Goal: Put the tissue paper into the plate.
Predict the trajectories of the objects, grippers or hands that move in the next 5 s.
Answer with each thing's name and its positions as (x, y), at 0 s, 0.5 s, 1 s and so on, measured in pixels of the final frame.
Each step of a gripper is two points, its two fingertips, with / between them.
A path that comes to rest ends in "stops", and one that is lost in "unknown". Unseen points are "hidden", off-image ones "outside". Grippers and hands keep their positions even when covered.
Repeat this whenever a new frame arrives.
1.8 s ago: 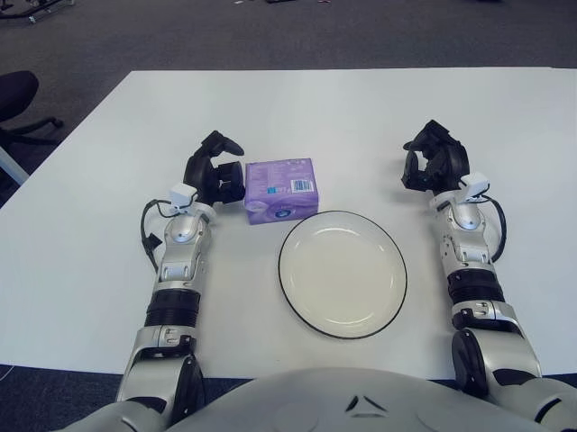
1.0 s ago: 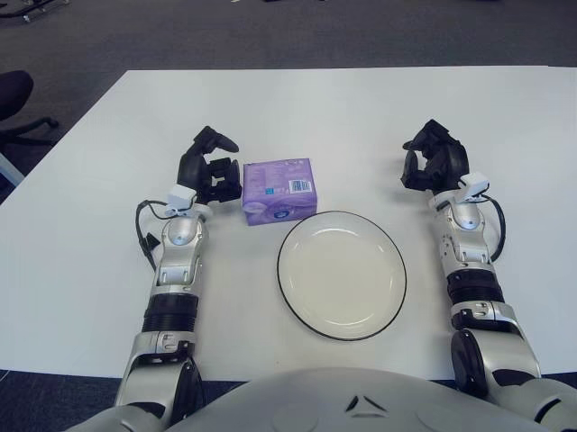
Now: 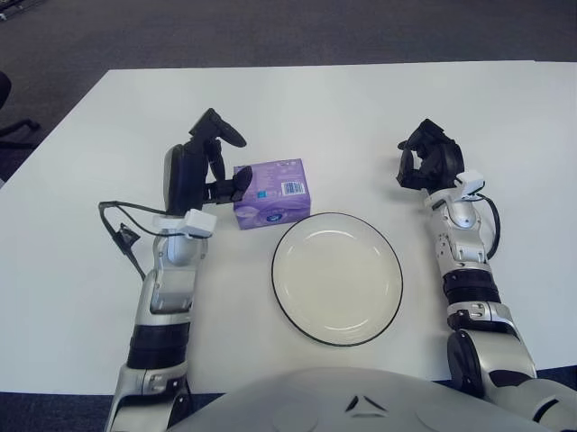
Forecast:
left gripper: (249, 167)/(245, 145) (264, 191)/(258, 152) (278, 213)/(270, 157) (288, 221)/(282, 150) (295, 213)/(293, 137) (302, 205)/(303, 124) (303, 198)/(308, 121) (303, 192)/(307, 124) (301, 193)/(306, 133) (298, 197)/(306, 143) (295, 202)/(306, 152)

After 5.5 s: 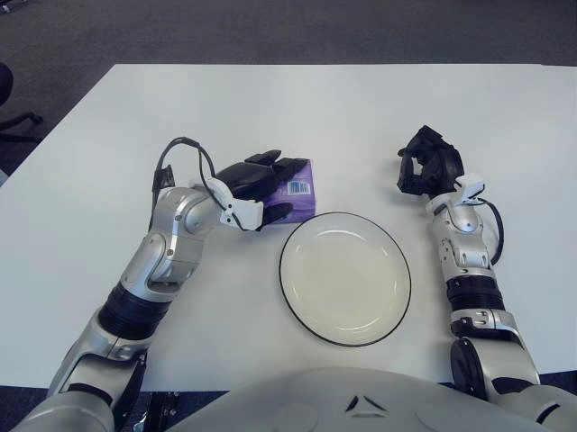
purple tissue pack: (278, 191) (276, 185) (273, 178) (269, 172) (264, 166) (259, 162) (260, 164) (281, 168) (306, 185) (324, 224) (332, 250)
left gripper: (292, 207)/(307, 161) (293, 206)/(304, 156) (293, 204)/(300, 151) (284, 198)/(295, 147) (275, 191)/(290, 142) (267, 186)/(284, 138) (268, 188)/(286, 143) (284, 198)/(307, 147) (299, 220)/(333, 164) (304, 256)/(357, 204) (306, 278)/(369, 232)

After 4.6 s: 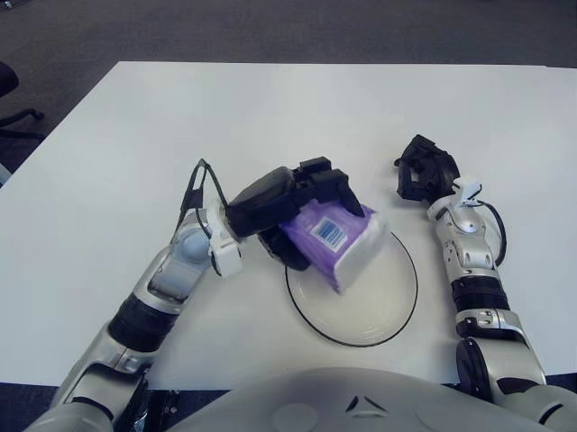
purple tissue pack: (329, 236) (334, 255) (341, 253) (349, 251) (356, 253) (359, 258) stops
left gripper: (305, 266)/(363, 215) (307, 282)/(371, 239) (317, 284)/(378, 237) (328, 286)/(385, 235) (336, 287)/(393, 233) (332, 283)/(409, 221) (330, 279)/(418, 213) (319, 264)/(402, 190) (303, 239)/(372, 161) (284, 213)/(339, 139) (265, 194)/(308, 127)

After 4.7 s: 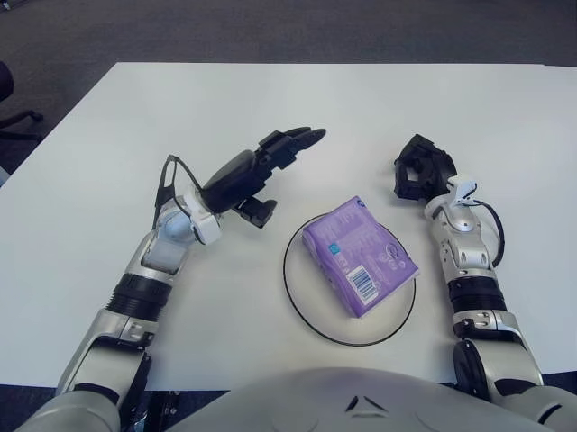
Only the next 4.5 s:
left gripper: (275, 203)/(325, 131) (259, 188)/(297, 124) (243, 174)/(269, 117) (230, 160)/(246, 115) (230, 149)/(243, 134) (234, 157)/(242, 144) (236, 161)/(245, 152) (237, 164)/(246, 154) stops

